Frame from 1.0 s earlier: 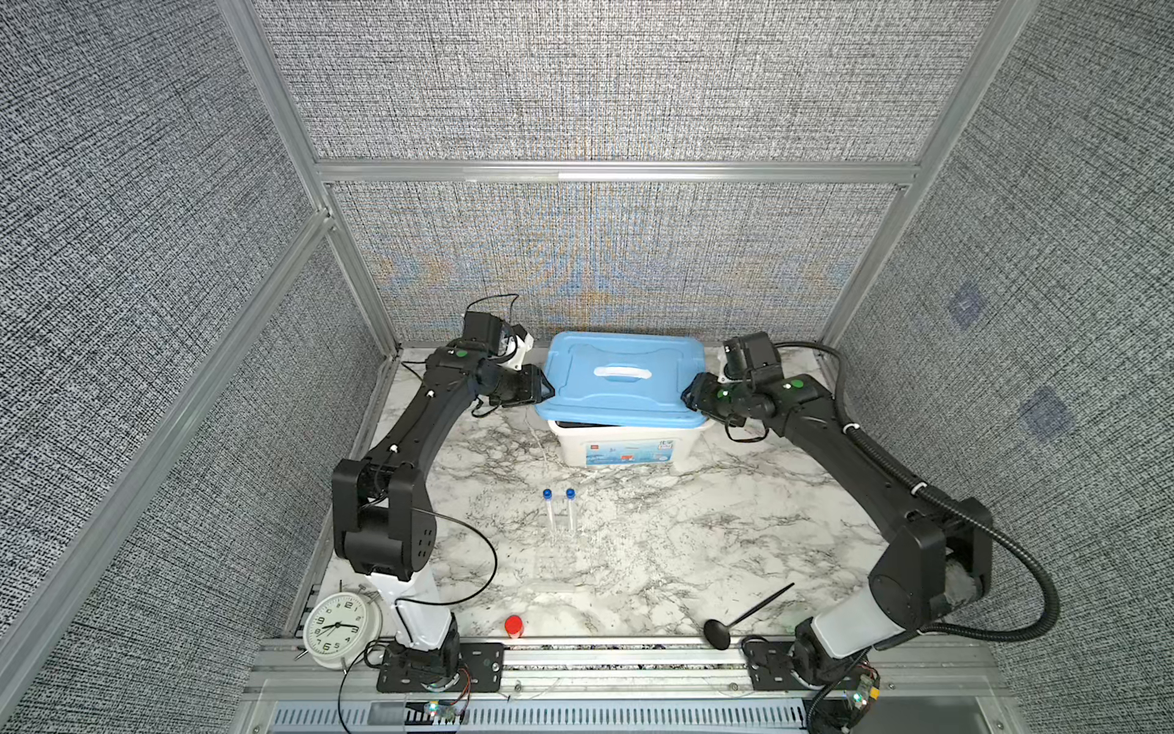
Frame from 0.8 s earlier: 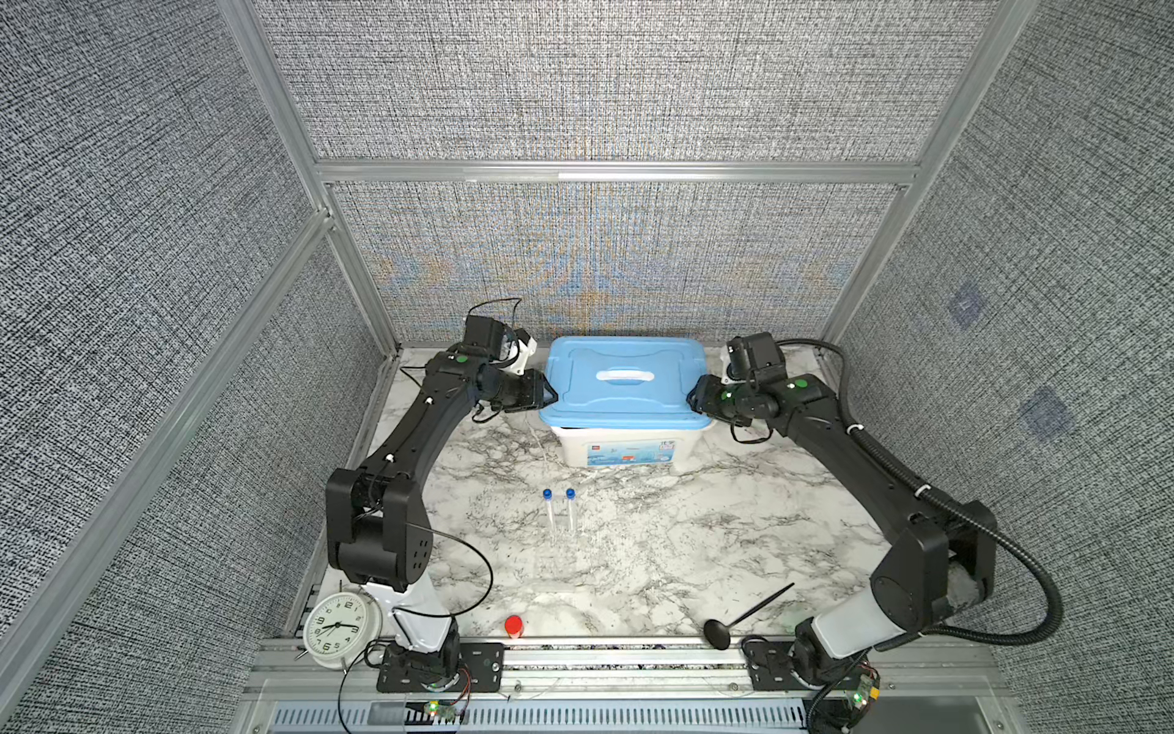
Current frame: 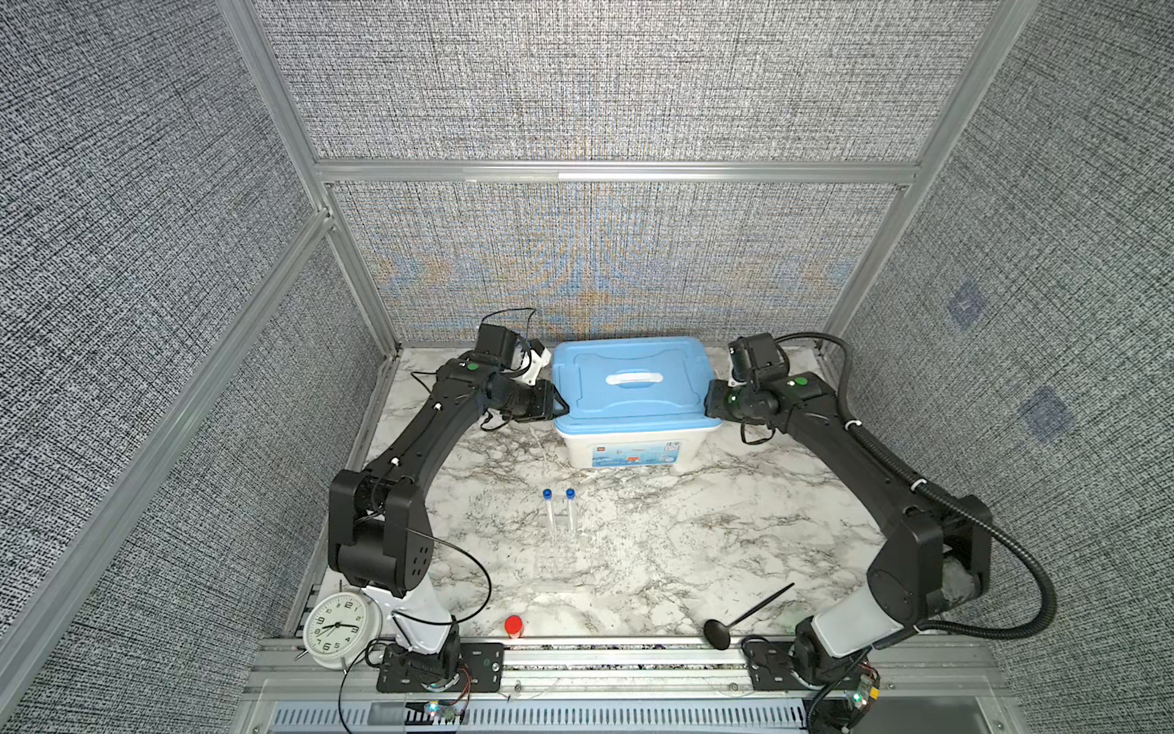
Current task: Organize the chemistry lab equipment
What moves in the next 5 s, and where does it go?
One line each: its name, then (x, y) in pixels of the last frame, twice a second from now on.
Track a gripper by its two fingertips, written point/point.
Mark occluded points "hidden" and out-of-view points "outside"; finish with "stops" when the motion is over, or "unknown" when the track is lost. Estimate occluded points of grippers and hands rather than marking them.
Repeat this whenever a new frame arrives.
blue lid with white handle: (635, 385) (632, 389) (626, 389) stops
robot's left gripper: (553, 412)/(568, 410) (551, 421)/(566, 419) (534, 418)/(556, 415) (504, 405)/(538, 393) (514, 386)/(536, 366) (518, 392)/(539, 376) (531, 394)/(548, 381) (527, 392)/(543, 385) (529, 387)/(546, 383) (534, 385)/(550, 383) (541, 384)/(558, 385)
robot's right gripper: (707, 401)/(732, 406) (713, 411)/(736, 415) (698, 414)/(714, 416) (681, 427)/(702, 430) (690, 412)/(730, 422) (680, 405)/(704, 420) (684, 400)/(701, 412) (678, 403)/(698, 408) stops

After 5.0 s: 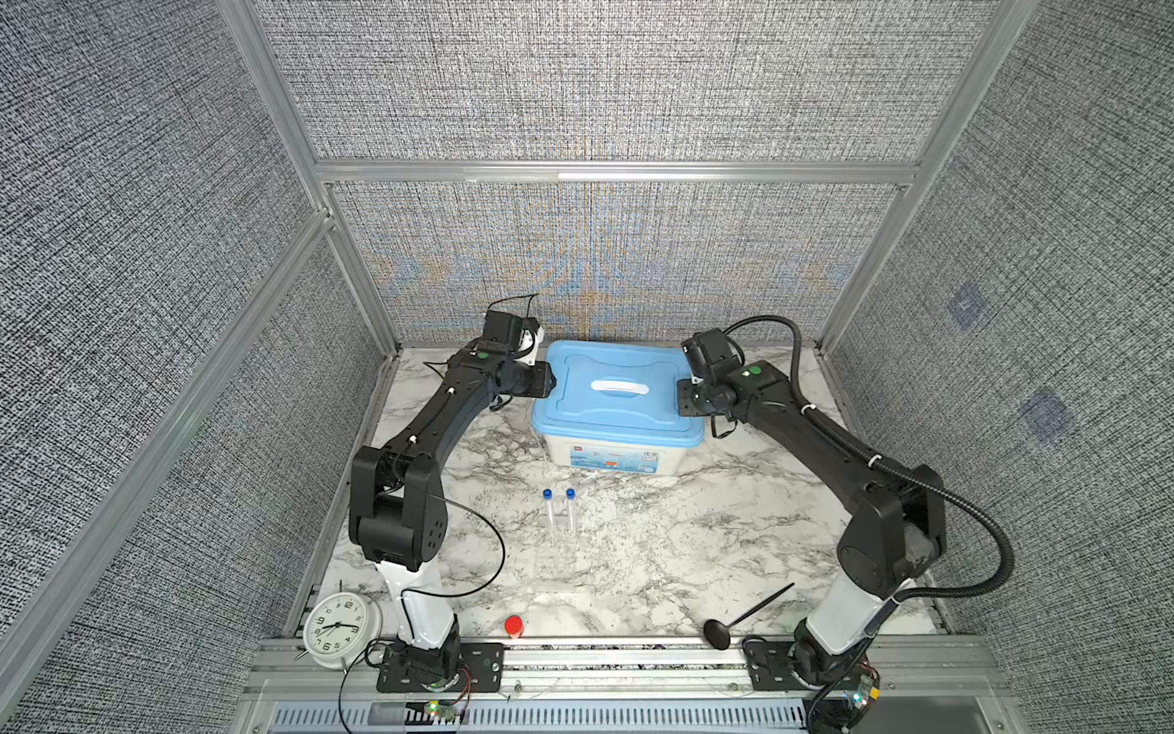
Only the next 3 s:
robot's left gripper: (541, 384)/(558, 385) (539, 384)/(562, 386) (516, 370)/(546, 370) (454, 368)/(507, 365) (416, 436)/(468, 421) (432, 456)/(482, 454) (445, 449)/(491, 453)
robot's right gripper: (681, 401)/(702, 400) (681, 400)/(702, 399) (669, 397)/(700, 394) (697, 392)/(748, 386) (742, 447)/(795, 445) (752, 487)/(802, 490) (747, 461)/(793, 464)

